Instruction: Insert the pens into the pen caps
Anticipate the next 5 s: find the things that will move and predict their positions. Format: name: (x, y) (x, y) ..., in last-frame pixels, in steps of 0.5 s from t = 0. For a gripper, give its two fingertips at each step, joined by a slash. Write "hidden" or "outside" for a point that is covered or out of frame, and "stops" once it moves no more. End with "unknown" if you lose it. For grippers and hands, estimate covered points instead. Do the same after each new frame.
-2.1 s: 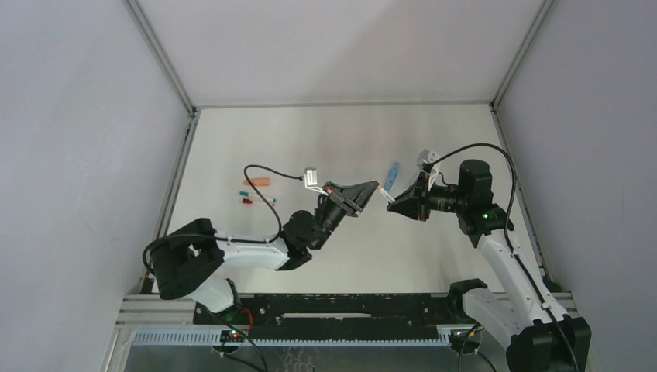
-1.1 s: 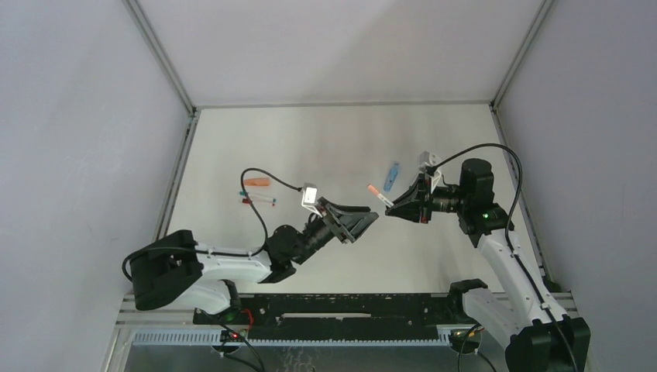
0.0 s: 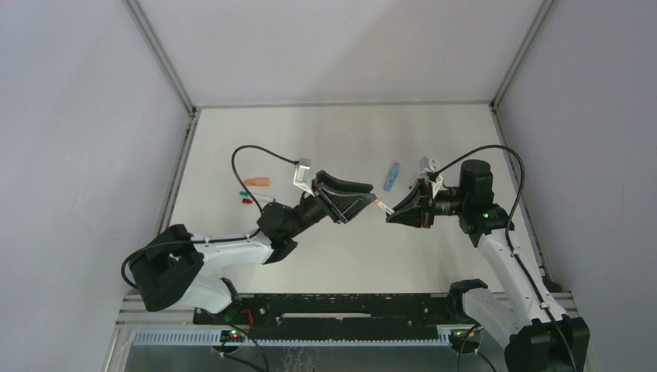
white pen with orange tip: (388, 210) (388, 210) (390, 211) (393, 213) (397, 216) (392, 218) (395, 224) (384, 211) (372, 200) (369, 195) (369, 195)
small orange pen cap: (373, 197) (373, 197) (375, 198) (381, 200) (387, 200) hidden (385, 213) hidden hidden hidden hidden
robot's left gripper: (371, 187)/(373, 196) (374, 192)/(376, 197) (377, 192)/(377, 192) (381, 196)/(381, 196) (389, 194)/(389, 194) (407, 202)/(407, 202) (383, 216)/(383, 216) (371, 264)/(372, 265) (352, 249)/(352, 249) (337, 244)/(337, 244) (334, 243)/(335, 243)
robot's right gripper: (387, 218)/(387, 215) (386, 218)/(386, 215) (386, 215)/(386, 213) (389, 219)/(391, 217) (393, 219)/(393, 217) (388, 221)/(389, 219) (394, 221)/(395, 219) (389, 204)/(389, 204) (388, 206)/(390, 202) (385, 232)/(383, 208) (369, 206)/(367, 189)

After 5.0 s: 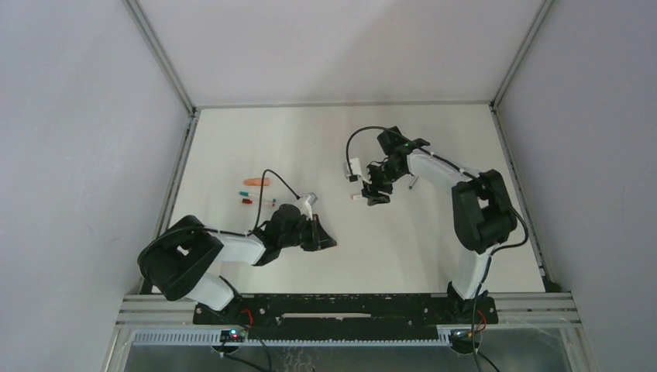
white pen with orange tip: (369, 195) (369, 195) (370, 202) (372, 208) (373, 211) (372, 208) (371, 199) (368, 203) (362, 209) (357, 227) hidden
robot's left gripper: (334, 243)/(335, 243) (335, 243)/(335, 243) (334, 243)/(335, 242) (331, 241)/(334, 240) (317, 237)/(324, 236) (335, 219)/(344, 226) (364, 208)/(374, 210) (377, 208)/(381, 208) (375, 215)/(375, 215) (357, 247)/(357, 247) (364, 254)/(364, 254)
robot's right gripper: (369, 204)/(366, 187) (368, 206)/(368, 192) (369, 202)/(369, 197) (374, 211)/(374, 211) (377, 212)/(377, 212) (373, 205)/(373, 205) (371, 200)/(371, 200) (370, 200)/(370, 200) (375, 199)/(377, 198) (387, 233)/(382, 207) (380, 254)/(369, 233)

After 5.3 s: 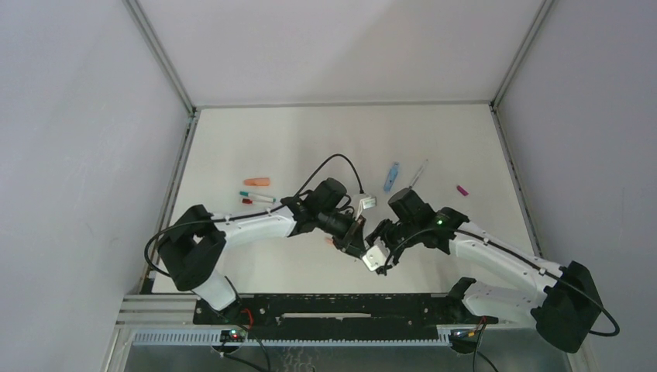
white pen with orange tip: hidden hidden (370, 246) (371, 240) (371, 234) (380, 223) (381, 225) (381, 226) (381, 226) (382, 227) (383, 237)
robot's left gripper: (366, 258)/(366, 258) (362, 257)/(364, 260) (327, 220)/(342, 234) (314, 230)/(329, 233) (313, 231)/(326, 236) (323, 221)/(329, 240) (328, 234)/(329, 252) (328, 237)/(329, 252) (338, 239)/(338, 249) (342, 245)/(342, 246) (339, 252)/(339, 252)
robot's right gripper: (373, 252)/(365, 239) (367, 247)/(366, 245) (374, 244)/(374, 242) (375, 241)/(375, 239) (374, 239)/(374, 237) (383, 228)/(384, 226) (384, 230)/(384, 228) (384, 231)/(384, 229) (384, 231)/(384, 229) (384, 231)/(384, 229) (386, 238)/(386, 236)

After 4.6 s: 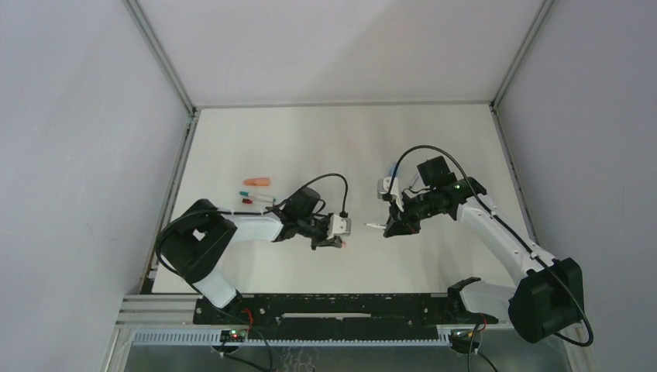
white pen with orange tip: (382, 227) (383, 239) (372, 253) (367, 251) (364, 250) (364, 251) (362, 253) (360, 255) (371, 252) (377, 234) (376, 228)
small orange pen cap: (342, 244) (338, 251) (341, 254) (344, 254) (346, 254) (347, 255) (347, 257) (347, 258) (355, 255) (362, 235) (360, 229)
robot's left gripper: (342, 246)/(342, 246) (339, 253)/(339, 253) (341, 255)/(341, 255) (345, 254)/(345, 254) (346, 255)/(346, 255) (346, 256)/(346, 256) (346, 258)/(346, 258) (347, 260)/(347, 260) (355, 256)/(355, 256) (367, 231)/(368, 236) (360, 211)/(366, 231)
robot's right gripper: (385, 232)/(385, 230) (386, 242)/(385, 240) (377, 254)/(377, 252) (374, 255)/(374, 254) (375, 254)/(375, 252) (373, 256)/(373, 255) (372, 257)/(372, 255) (370, 259)/(370, 258) (375, 257)/(374, 255) (380, 239)/(379, 237) (374, 233)/(374, 231)

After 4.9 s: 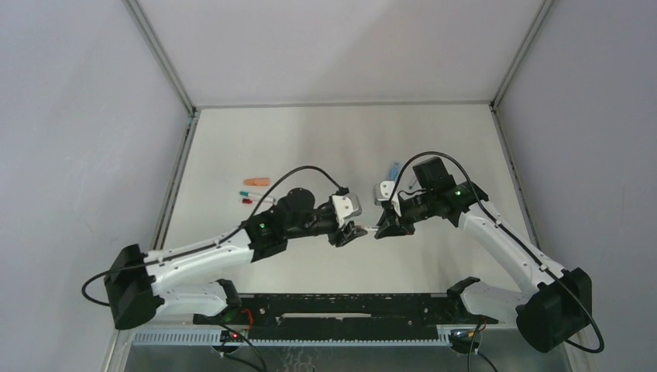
white pen with orange tip: (376, 228) (375, 225) (378, 220) (381, 216) (381, 215) (383, 213) (385, 212) (388, 209) (391, 206) (395, 205) (398, 216)
small orange pen cap: (360, 229) (360, 224) (363, 217) (366, 211) (367, 209) (368, 208) (370, 205) (375, 199) (380, 193) (387, 190) (393, 201)
robot's left gripper: (362, 215)/(367, 232) (345, 195)/(357, 223) (327, 195)/(341, 208) (350, 202)/(357, 205) (360, 198)/(364, 199) (365, 200)/(365, 200) (367, 197)/(367, 197) (375, 194)/(375, 194) (380, 189)/(380, 189) (389, 181)/(389, 181) (398, 194)/(398, 194)
robot's right gripper: (375, 233)/(374, 231) (375, 233)/(374, 230) (381, 225)/(381, 222) (381, 223)/(381, 220) (381, 220)/(380, 218) (380, 219)/(380, 217) (381, 215)/(381, 213) (385, 217)/(386, 215) (385, 215)/(386, 214) (388, 211)/(388, 210) (393, 218)/(394, 216)

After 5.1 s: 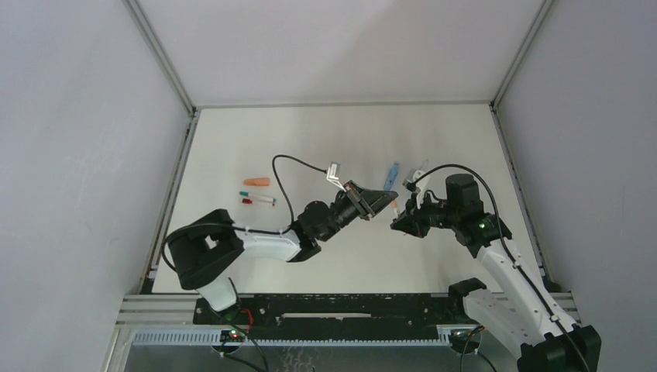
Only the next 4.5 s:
white pen with orange tip: (399, 219) (391, 205) (387, 210) (386, 211) (386, 211) (376, 213) (336, 213) (279, 211) (250, 219) (256, 218)
small orange pen cap: (394, 203) (386, 190) (382, 195) (381, 195) (381, 195) (370, 197) (327, 199) (263, 203) (229, 216) hidden
robot's left gripper: (396, 197)/(396, 197) (375, 213)/(380, 216) (359, 208)/(370, 225) (371, 207)/(380, 218) (381, 199)/(388, 207) (385, 201)/(385, 201) (327, 211)/(328, 211) (269, 208)/(269, 208) (237, 221)/(237, 221) (245, 222)/(247, 209)
robot's right gripper: (393, 221)/(394, 219) (384, 210)/(385, 208) (380, 215)/(381, 212) (379, 218)/(379, 216) (378, 218)/(379, 216) (378, 222)/(378, 213) (384, 224)/(389, 198) (387, 216)/(396, 192) stops

